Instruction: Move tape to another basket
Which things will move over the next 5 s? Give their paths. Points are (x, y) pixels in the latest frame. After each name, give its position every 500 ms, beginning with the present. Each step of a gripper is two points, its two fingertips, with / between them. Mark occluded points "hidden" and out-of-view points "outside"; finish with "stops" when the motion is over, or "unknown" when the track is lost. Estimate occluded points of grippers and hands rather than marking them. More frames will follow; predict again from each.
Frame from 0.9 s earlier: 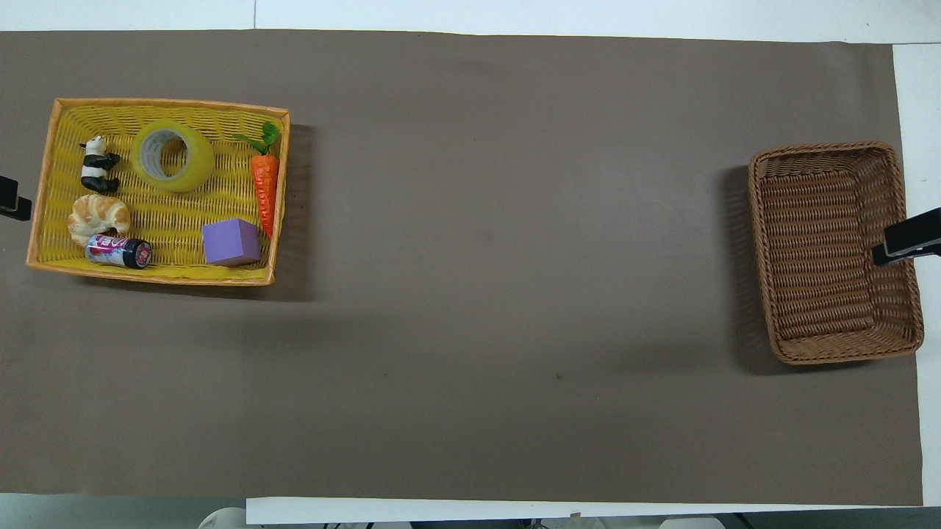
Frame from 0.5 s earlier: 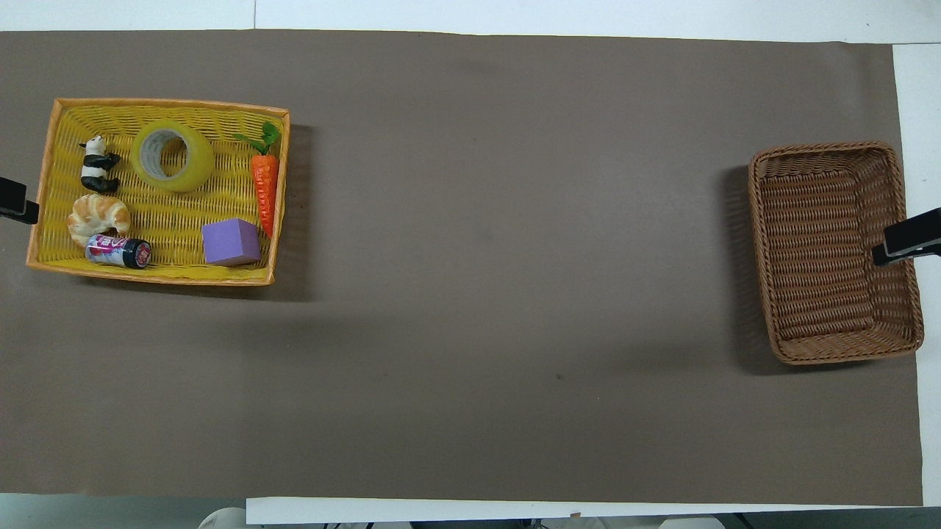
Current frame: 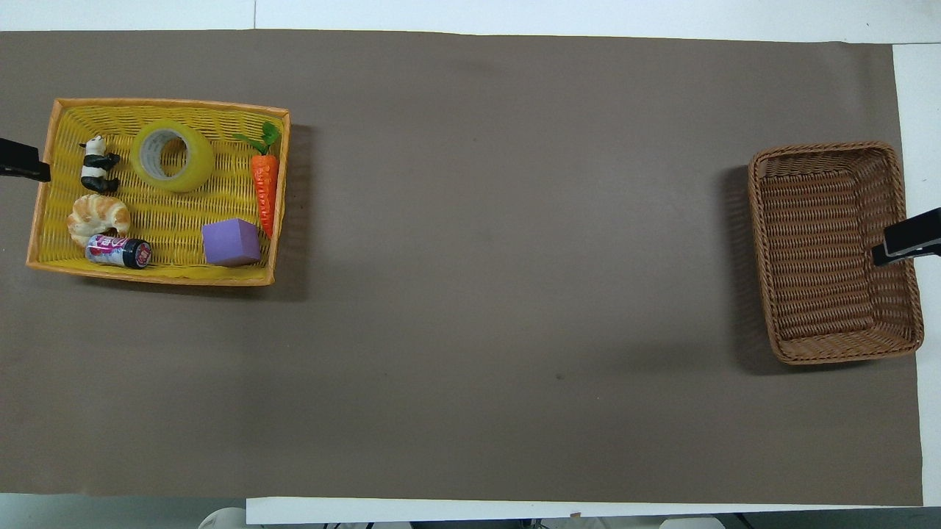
yellow tape roll: (172, 156) (172, 156) (172, 156) (172, 156) (178, 156) (151, 126) (393, 196) (461, 221) (463, 223) (464, 228) (463, 232)
robot's left gripper: (39, 168)/outside (119, 152)/(69, 157) (137, 148)/(92, 153) (166, 151)/(126, 155) (162, 157)/(151, 158) (131, 127)/(118, 130) (386, 200)/(372, 203) (445, 235)/(430, 238) (441, 232)/(427, 236) (442, 238)/(427, 242) (441, 240)/(427, 243)
robot's right gripper: outside/(879, 257) outside/(879, 257) outside/(879, 257) outside/(879, 257) outside/(879, 257) outside/(887, 268) outside/(888, 280) (700, 244)/(675, 224) (562, 244)/(551, 209) (509, 258)/(494, 226) (508, 251)/(493, 231)

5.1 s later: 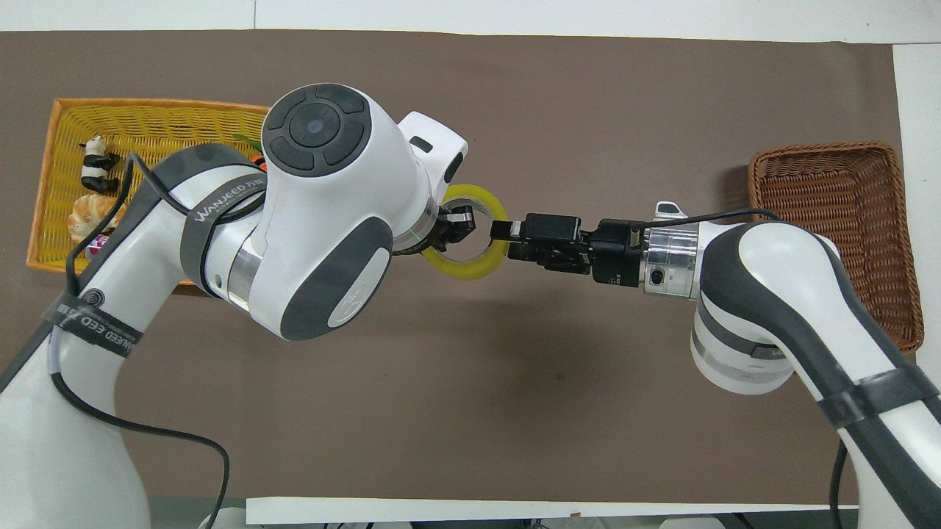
yellow tape roll: (463, 232) (463, 234) (461, 235) (460, 235) (488, 232) (657, 237) (825, 256) (837, 267) (834, 266) (834, 254) (834, 254)
robot's left gripper: (441, 240)/(426, 244) (440, 242)/(426, 245) (438, 244)/(423, 247) (438, 245)/(421, 249) (401, 226)/(327, 246) (44, 181)/outside outside outside (0, 175)/outside (23, 182)/outside (41, 183)/outside
robot's right gripper: (509, 250)/(494, 231) (507, 249)/(492, 232) (498, 248)/(487, 236) (496, 249)/(486, 237) (498, 248)/(488, 236) (692, 235)/(684, 225) (864, 268)/(865, 264) (866, 268)/(865, 266) (859, 264)/(857, 265) (914, 210)/(882, 225) outside/(900, 233)

